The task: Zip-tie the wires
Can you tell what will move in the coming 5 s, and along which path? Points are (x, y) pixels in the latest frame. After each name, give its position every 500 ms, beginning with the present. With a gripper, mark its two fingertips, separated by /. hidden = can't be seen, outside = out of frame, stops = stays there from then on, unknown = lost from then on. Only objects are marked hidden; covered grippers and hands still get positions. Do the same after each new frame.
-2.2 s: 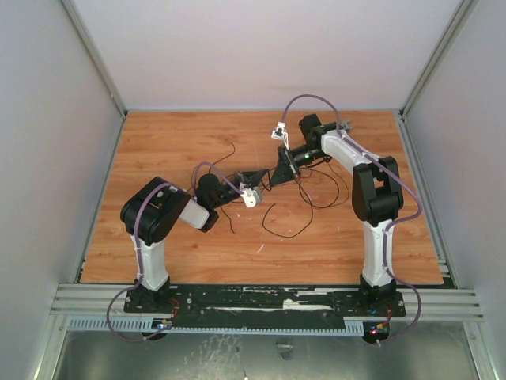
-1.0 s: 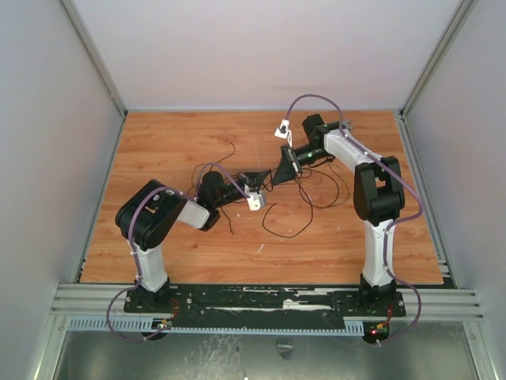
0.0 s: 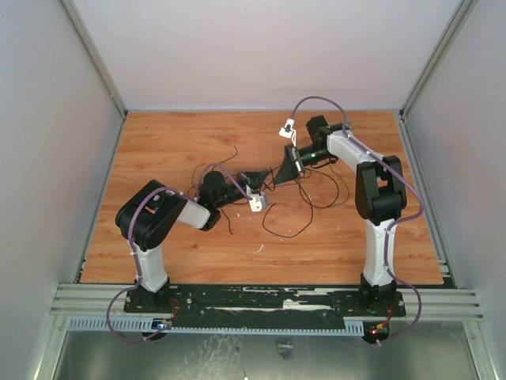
right gripper: (273, 183)/(274, 184) (273, 183)/(274, 184) (273, 183)/(274, 184) (273, 181)/(274, 183) (272, 178)/(273, 179) (272, 175)/(273, 176) (273, 173)/(274, 175) (273, 177)/(274, 178) (273, 171)/(274, 173) (273, 166)/(275, 169) (273, 165)/(275, 167)

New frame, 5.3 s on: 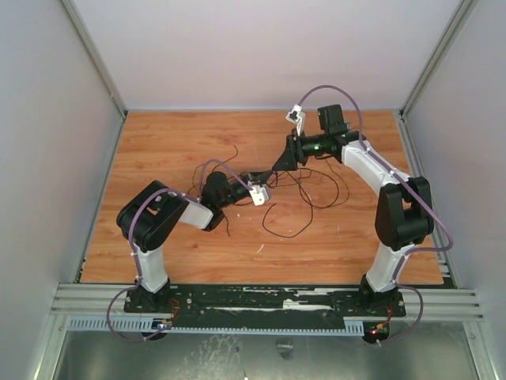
black zip tie: (274, 178) (274, 179) (274, 179) (273, 175) (272, 171) (271, 172) (270, 174) (270, 171) (270, 166) stops
left gripper: (273, 170)/(273, 172) (273, 170)/(273, 172) (273, 170)/(273, 172) (273, 166)/(273, 168) (272, 163)/(272, 165) (270, 164)/(271, 168) (261, 165)/(266, 174) (253, 161)/(262, 171) (258, 164)/(265, 171) (266, 161)/(271, 166) (271, 158)/(275, 162)
right gripper: (272, 168)/(274, 170) (271, 171)/(273, 173) (271, 172)/(273, 173) (269, 162)/(270, 164) (267, 155)/(268, 158) (266, 157)/(268, 160) (265, 162)/(267, 165) (265, 158)/(267, 161) (265, 152)/(267, 154) stops

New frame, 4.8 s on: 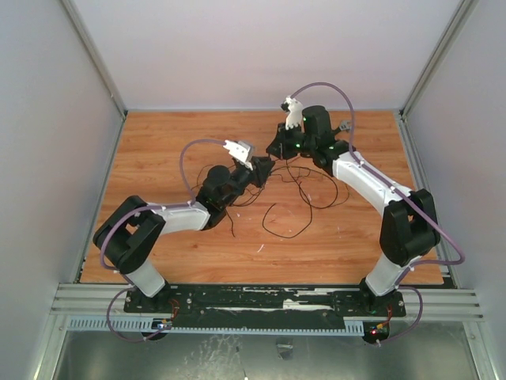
left gripper: (271, 158)/(275, 162) (270, 158)/(274, 162) (269, 158)/(273, 160) (269, 158)/(272, 160) (269, 158)/(274, 162) (263, 156)/(270, 161) (261, 153)/(268, 157) (263, 152)/(268, 155) (264, 152)/(268, 155) (263, 151)/(267, 155) (262, 155)/(265, 158)
right gripper: (266, 150)/(267, 153) (264, 151)/(266, 153) (263, 151)/(264, 154) (263, 151)/(264, 154) (263, 150)/(264, 153) (262, 148)/(264, 150) (262, 146)/(263, 149) (262, 146)/(263, 149) (262, 146)/(263, 149) (261, 146)/(263, 148) (259, 142)/(261, 145)

